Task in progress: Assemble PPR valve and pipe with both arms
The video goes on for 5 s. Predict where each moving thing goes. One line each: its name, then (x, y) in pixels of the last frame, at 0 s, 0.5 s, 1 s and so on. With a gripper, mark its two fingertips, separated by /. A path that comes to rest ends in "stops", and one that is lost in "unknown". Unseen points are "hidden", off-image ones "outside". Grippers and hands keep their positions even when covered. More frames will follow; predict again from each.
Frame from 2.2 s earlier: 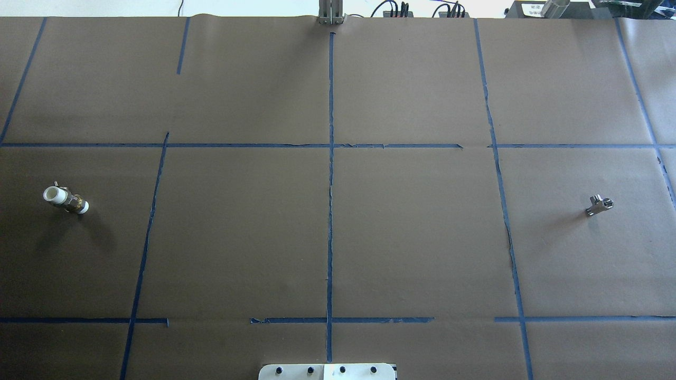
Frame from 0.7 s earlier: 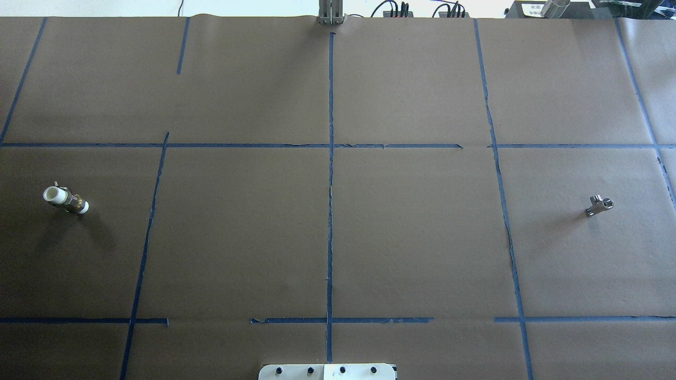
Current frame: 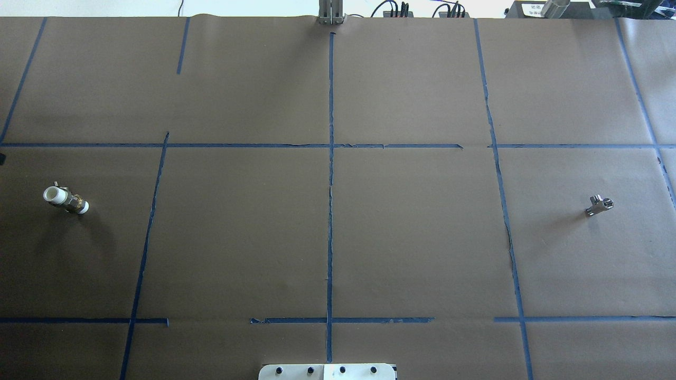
robot's left gripper: outside/(3, 160) (24, 177)/(63, 179) (40, 188)/(78, 190) (45, 190)/(78, 192) (39, 199)/(72, 201) (38, 203)/(71, 206) (41, 202)/(74, 205) (40, 202)/(74, 205) stops

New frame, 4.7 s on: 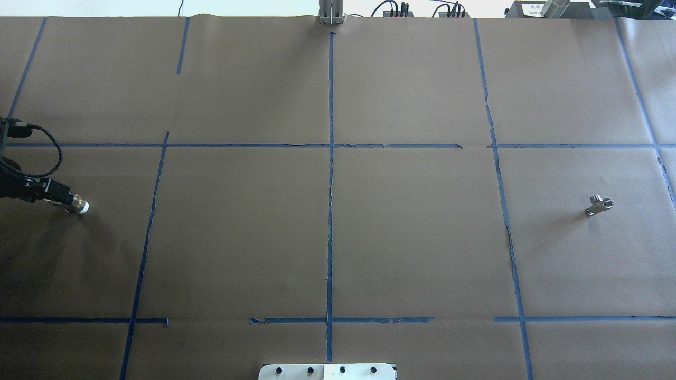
white and brass PPR valve: (67, 199) (67, 199) (66, 198) (68, 190) (98, 170) (175, 156) (276, 179) (322, 193) (329, 207) stops
robot's left gripper: (38, 198)/(71, 201) (43, 198)/(70, 200) (48, 196)/(64, 198) (45, 190)/(61, 191) (75, 166)/(92, 167) (165, 151)/(183, 152) (268, 177)/(285, 174) (315, 193)/(331, 189) (322, 206)/(338, 202) stops

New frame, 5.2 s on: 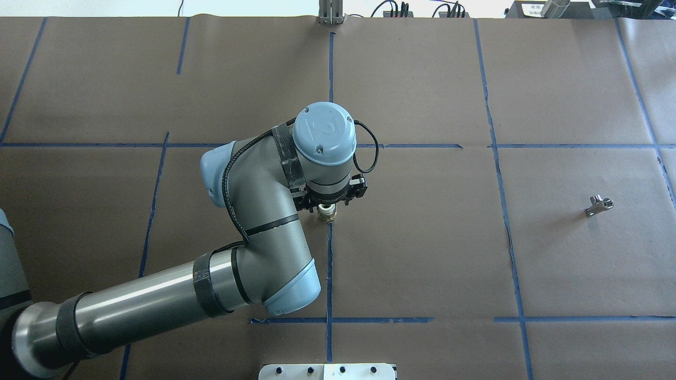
robot's left gripper: (313, 209)/(344, 202) (295, 204)/(338, 197) (204, 175)/(247, 181) (50, 131)/(90, 145) outside outside stops
robot's right gripper: outside outside outside outside outside (628, 175)/(663, 168) (593, 195)/(627, 187) (586, 204)/(619, 195) (581, 208)/(612, 198) (588, 210)/(609, 203) (594, 210)/(604, 207)

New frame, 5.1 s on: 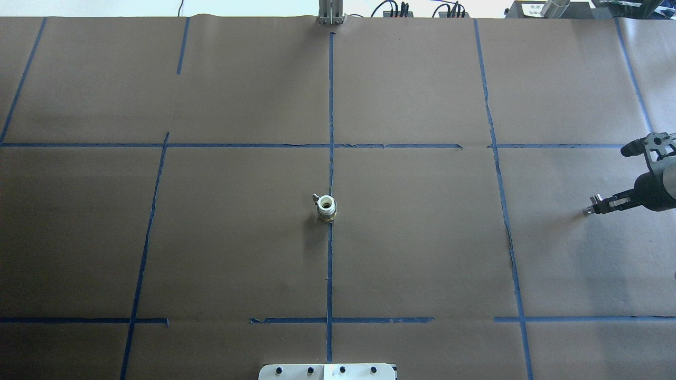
chrome tee pipe fitting: (597, 205) (576, 187) (498, 160) (427, 160) (372, 180) (334, 206) (329, 205) stops
robot's right gripper: (593, 210)/(603, 206) (565, 191)/(576, 187) (491, 163)/(503, 161) (421, 158)/(435, 162) (359, 180)/(372, 187) (327, 204)/(338, 212) (322, 197)/(333, 206) stops

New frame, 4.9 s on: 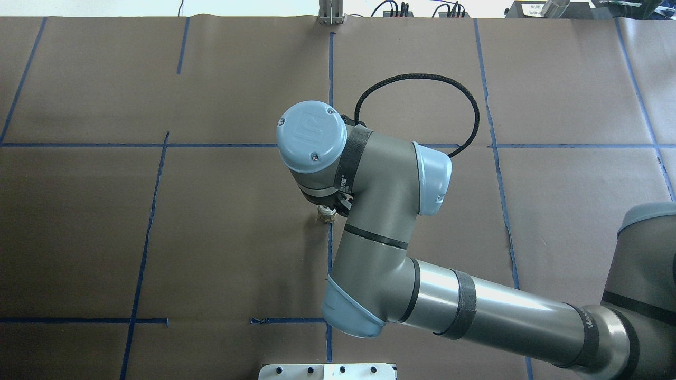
robot's right gripper: (322, 197)/(333, 206) (322, 202)/(333, 210) (323, 203)/(333, 211) (322, 200)/(336, 211) (313, 192)/(344, 214) (330, 164)/(369, 182) (418, 113)/(461, 120) (566, 110)/(608, 104) outside outside outside

